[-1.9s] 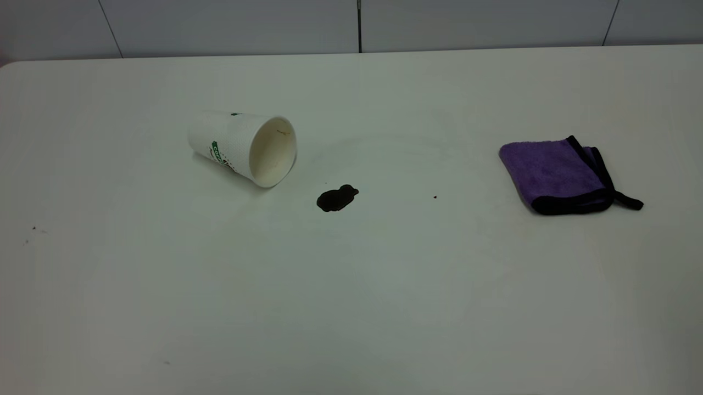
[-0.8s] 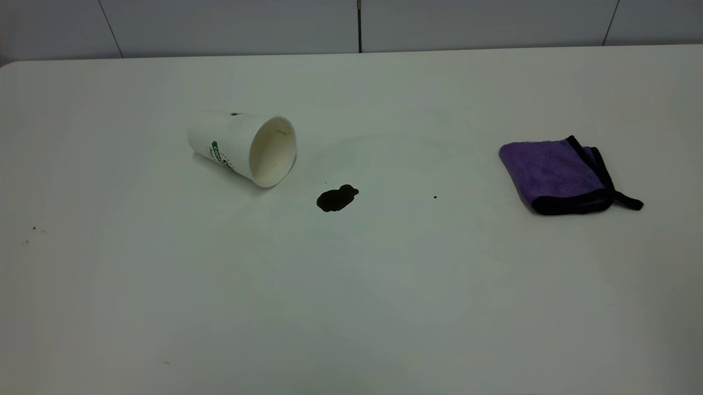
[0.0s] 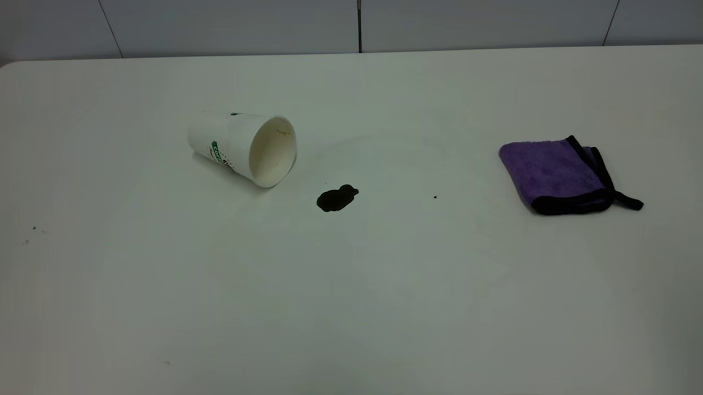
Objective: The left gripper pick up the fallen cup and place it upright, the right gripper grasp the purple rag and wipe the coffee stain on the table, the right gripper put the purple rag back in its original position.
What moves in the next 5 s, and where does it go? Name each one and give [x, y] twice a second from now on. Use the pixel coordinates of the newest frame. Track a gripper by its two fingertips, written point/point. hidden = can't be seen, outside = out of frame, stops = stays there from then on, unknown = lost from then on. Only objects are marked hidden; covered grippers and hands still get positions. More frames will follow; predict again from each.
white paper cup: [244, 147] [244, 147] [244, 147] [244, 147] [243, 147] [236, 136] [223, 67] [222, 75] [225, 108] [226, 113] [226, 115]
robot's left gripper: outside outside outside [142, 33]/[197, 74] [250, 96]/[284, 140] [245, 99]/[254, 122] [221, 21]/[221, 22] [195, 42]/[196, 42] [206, 82]/[207, 82] [193, 79]/[224, 81] outside

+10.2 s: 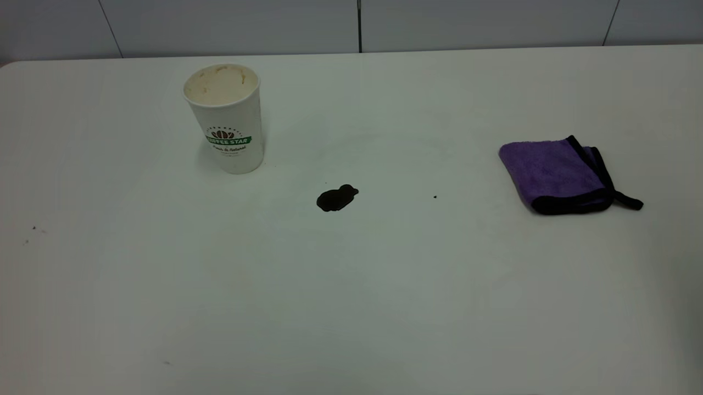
purple rag: [560, 176] [560, 176] [560, 176] [560, 176] [561, 176] [530, 176] [426, 168] [374, 179] [347, 198] [307, 198] [380, 162]
robot's right gripper: outside outside [620, 99]/[683, 85] [538, 142]/[585, 130] [519, 164]/[556, 156] [527, 162]/[531, 161] [398, 145]/[402, 144] [339, 161]/[342, 160] [319, 186]/[323, 186] [282, 187]/[285, 187] [358, 155]/[361, 155]

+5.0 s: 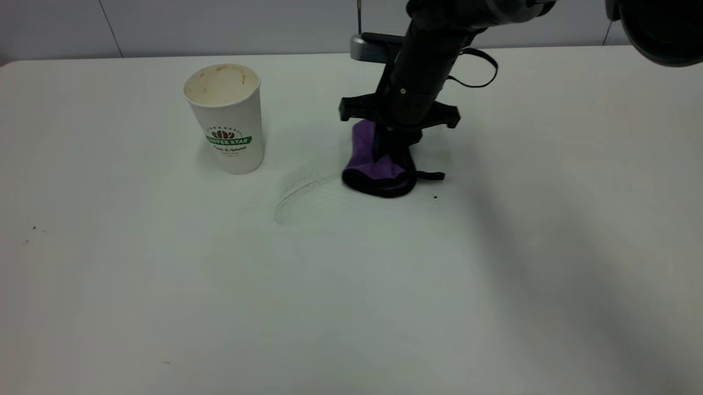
purple rag: [380, 162] [332, 194] [285, 225] [349, 182] [470, 154] [543, 148] [548, 148] stops
robot's right gripper: [358, 155]/[361, 155] [310, 170]/[313, 169] [248, 216]/[252, 214] [301, 168]/[305, 167] [458, 140]/[463, 140] [508, 122]/[548, 118] outside outside outside outside outside

